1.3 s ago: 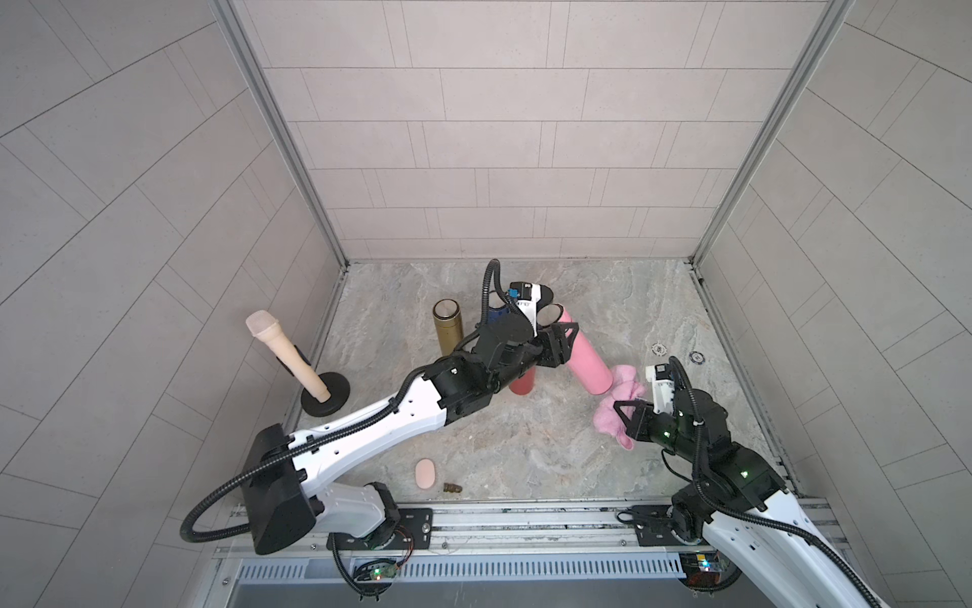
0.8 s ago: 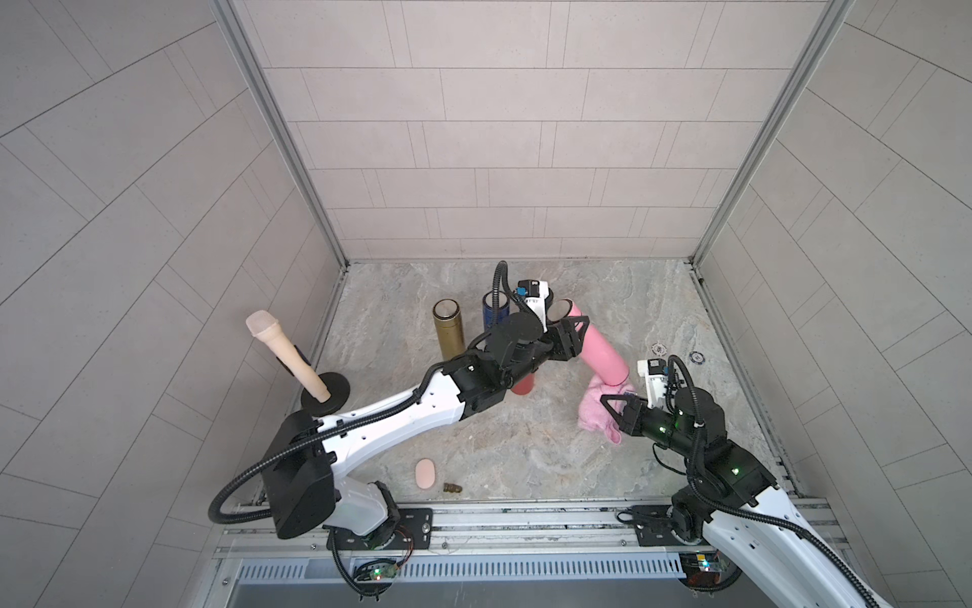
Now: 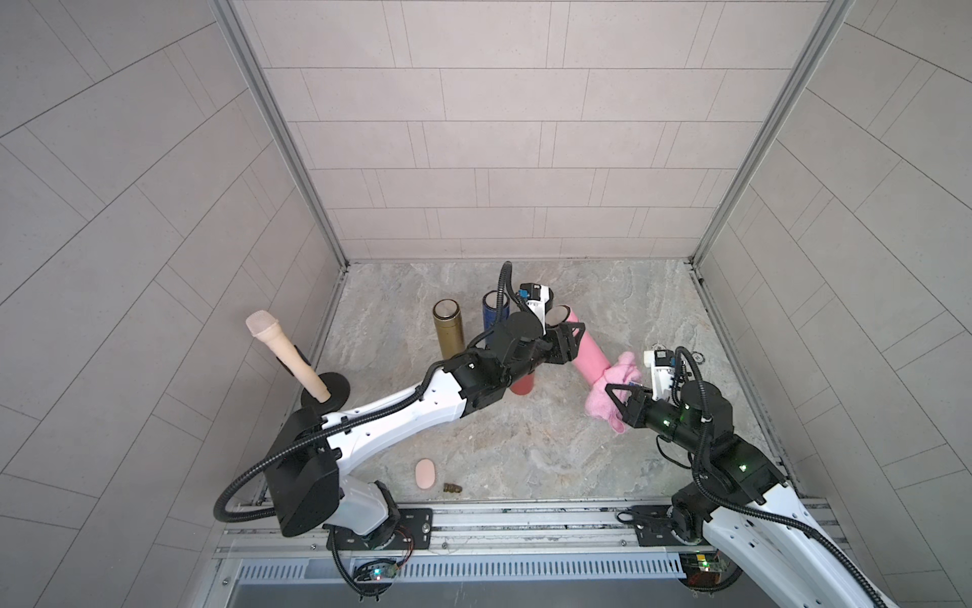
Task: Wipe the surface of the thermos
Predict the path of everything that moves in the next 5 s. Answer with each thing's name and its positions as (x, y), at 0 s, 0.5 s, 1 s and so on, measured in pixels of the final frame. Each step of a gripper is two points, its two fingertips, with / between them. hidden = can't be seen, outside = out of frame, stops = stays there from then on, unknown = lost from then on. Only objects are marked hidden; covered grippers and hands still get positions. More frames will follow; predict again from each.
pink thermos: (585, 351) (589, 336) (592, 321) stops
pink cloth: (614, 391) (628, 396) (643, 401) (654, 404) (652, 397) (643, 392) (638, 389) (637, 386) (636, 383) (628, 382) (617, 385)
left gripper: (562, 327)/(585, 324) (570, 313)/(593, 312) (578, 299)/(602, 300) (585, 289)/(610, 293) (586, 298)/(612, 302) (585, 296)/(611, 300) (583, 295)/(611, 299) (582, 294)/(612, 299) (580, 287)/(616, 293) (580, 269)/(618, 273) (555, 275)/(589, 275)
right gripper: (604, 385)/(607, 391) (620, 390)/(623, 396) (636, 395)/(639, 401) (648, 398)/(651, 404) (644, 391)/(647, 397) (636, 387)/(639, 393) (630, 385)/(633, 391) (630, 383)/(633, 389) (629, 381)/(632, 387) (621, 376)/(624, 382) (611, 379)/(614, 385)

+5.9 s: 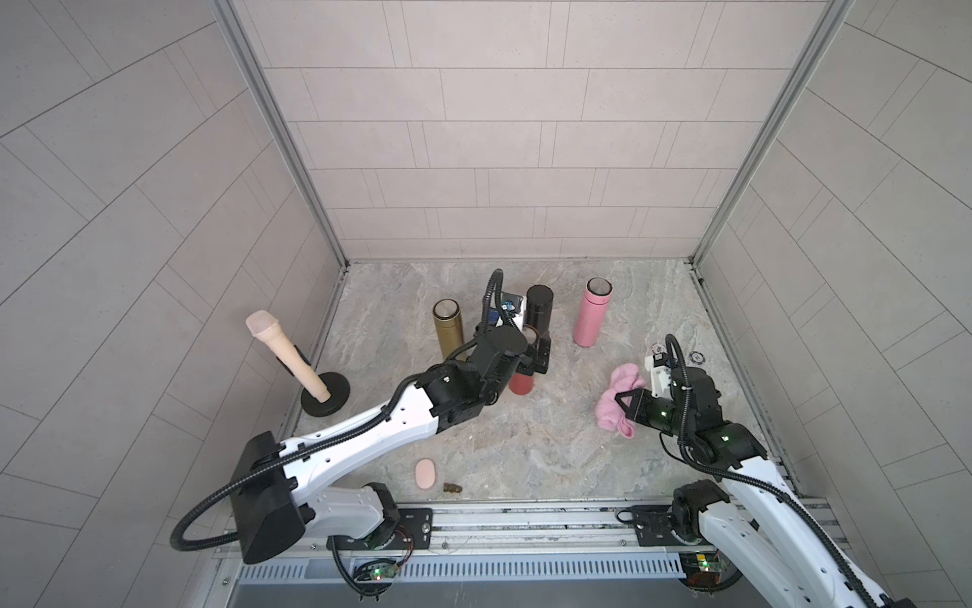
red thermos: (522, 362) (522, 362) (524, 362) (526, 372) (528, 393) (532, 404) (534, 403) (537, 401) (538, 401) hidden (532, 399)
pink cloth: (620, 400) (618, 402) (617, 401) (605, 406) (582, 417) (568, 426) (567, 433) (561, 423) (554, 417) (555, 415) (562, 425)
left gripper: (510, 337)/(547, 340) (511, 340)/(547, 343) (511, 344)/(542, 348) (513, 354)/(540, 358) (514, 374)/(542, 377) (518, 385)/(546, 387) (519, 387)/(546, 386) (522, 388)/(549, 386) (525, 387)/(553, 386) (525, 385)/(552, 386) (524, 383)/(550, 393)
right gripper: (615, 394)/(618, 400) (614, 395)/(617, 401) (613, 394)/(616, 400) (600, 401)/(602, 407) (573, 415)/(575, 421) (559, 424)/(561, 430) (560, 432)/(562, 438) (552, 418)/(554, 424) (546, 412)/(548, 418) (547, 413)/(549, 419) (553, 420)/(554, 426)

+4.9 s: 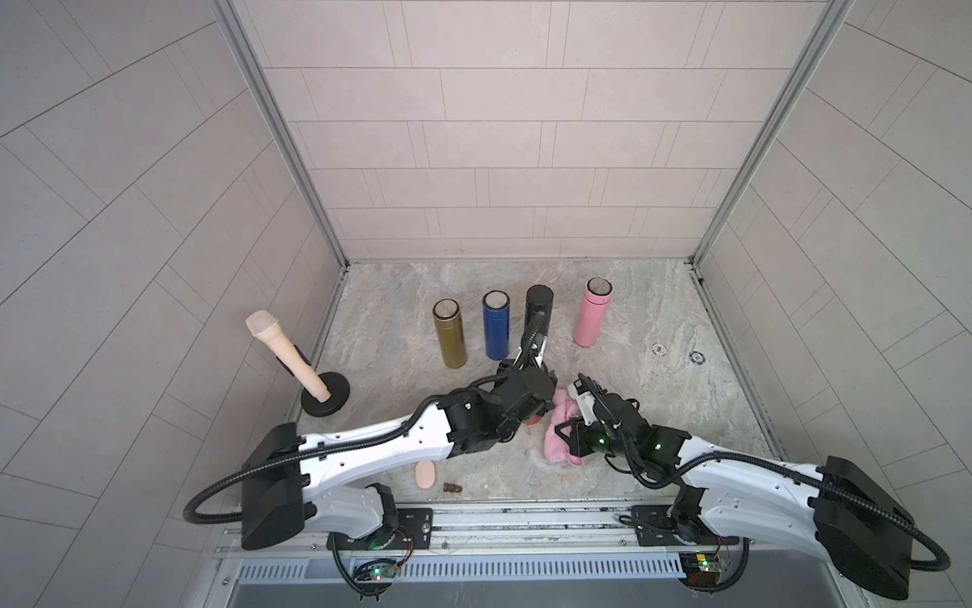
red thermos: (533, 397) (528, 409) (533, 413) (530, 416) (524, 403) (532, 391) (538, 386) hidden (536, 405) (540, 425) (543, 419)
pink cloth: (563, 429) (557, 409) (563, 442) (560, 404) (565, 436) (549, 427) (552, 427) (559, 416) (573, 417) (576, 401) (574, 391)
left gripper: (524, 382)/(551, 391) (522, 389)/(544, 404) (527, 394)/(550, 409) (521, 398)/(544, 413) (515, 385)/(541, 392) (518, 364)/(545, 363) (524, 362)/(553, 364) (530, 366)/(558, 374) (532, 381)/(560, 395) (538, 405)/(565, 423) (541, 399)/(568, 417)
right gripper: (554, 424)/(556, 430) (547, 404)/(548, 410) (548, 438)/(550, 444) (550, 404)/(551, 410) (554, 436)/(556, 442) (538, 424)/(539, 430) (541, 422)/(543, 428) (551, 408)/(553, 414) (565, 413)/(566, 420) (567, 400)/(568, 406) (565, 394)/(566, 400)

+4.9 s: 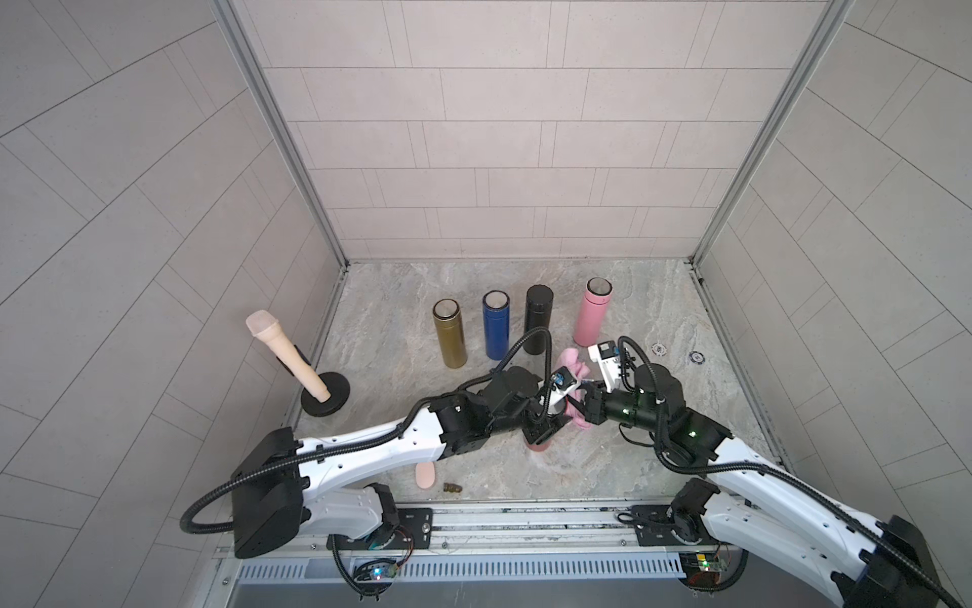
red thermos: (542, 420) (545, 415) (553, 412) (548, 405) (547, 406) hidden hidden hidden (544, 394) (556, 415) (560, 410)
pink cloth: (573, 386) (577, 410) (583, 372) (578, 419) (566, 420) (558, 435) (561, 437) (573, 431) (585, 424) (591, 409) (591, 372)
left gripper: (541, 400)/(568, 418) (541, 395)/(568, 412) (547, 389)/(576, 403) (539, 382)/(566, 392) (541, 386)/(568, 390) (549, 385)/(577, 386) (548, 380)/(576, 380) (541, 371)/(570, 373) (533, 363)/(563, 366) (550, 388)/(579, 404) (553, 386)/(582, 401)
right gripper: (565, 391)/(566, 397) (563, 407)/(565, 413) (569, 375)/(571, 382) (568, 417)/(570, 423) (559, 416)/(560, 422) (549, 428)/(551, 434) (553, 430)/(554, 436) (565, 425)/(566, 431) (577, 420)/(579, 426) (582, 403)/(583, 409) (577, 371)/(579, 377)

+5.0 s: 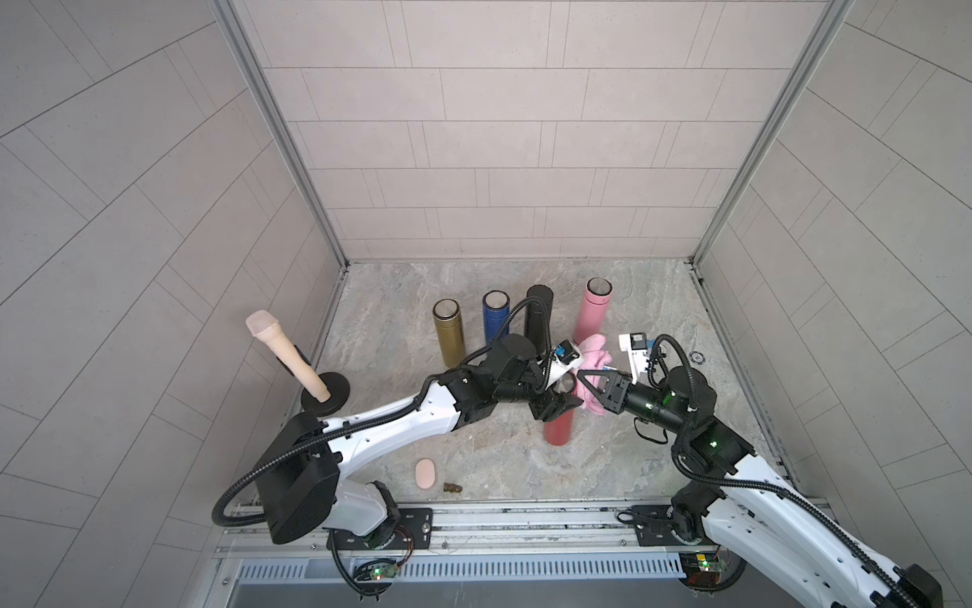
red thermos: (560, 410) (557, 406) (551, 400) (548, 400) (548, 401) (546, 402) (545, 402) (543, 403) (540, 407) stops
pink cloth: (591, 372) (588, 418) (587, 392) (584, 398) (587, 390) (588, 389) (589, 388) (590, 372) (562, 370) (555, 362) (560, 370)
left gripper: (553, 386)/(582, 401) (548, 383)/(577, 397) (542, 379)/(571, 391) (541, 379)/(569, 389) (540, 380)/(569, 390) (539, 381)/(567, 392) (537, 382)/(565, 394) (535, 384)/(562, 397) (531, 389)/(557, 405) (535, 393)/(561, 408) (537, 395)/(562, 410)
right gripper: (577, 371)/(579, 377) (577, 416)/(579, 423) (578, 390)/(580, 396) (576, 396)/(577, 402) (579, 388)/(581, 394) (581, 386)/(582, 392) (582, 384)/(584, 390) (585, 370)/(587, 376) (555, 370)/(557, 376) stops

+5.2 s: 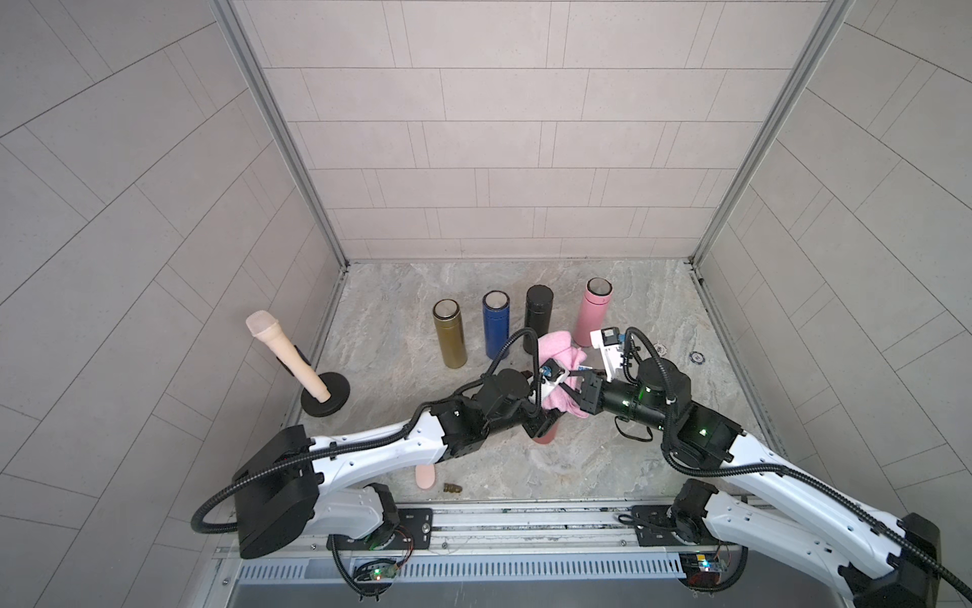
red thermos: (545, 412) (546, 411) (549, 413) (550, 411) (550, 409) (549, 409) (550, 390) (553, 365) stops
pink cloth: (562, 372) (571, 377) (564, 372) (572, 385) (564, 369) (578, 387) (585, 404) (586, 414) (584, 404) (588, 394) (586, 409)
left gripper: (538, 395)/(562, 410) (538, 394)/(564, 409) (541, 395)/(568, 410) (542, 393)/(568, 407) (542, 391)/(568, 404) (540, 391)/(566, 402) (532, 370)/(558, 374) (523, 342)/(547, 337) stops
right gripper: (557, 377)/(559, 383) (567, 377)/(568, 383) (560, 375)/(561, 381) (567, 385)/(569, 392) (563, 374)/(564, 380) (574, 389)/(575, 395) (580, 404)/(582, 410) (583, 413)/(585, 419) (581, 402)/(583, 408) (585, 393)/(586, 399) (582, 406)/(583, 412)

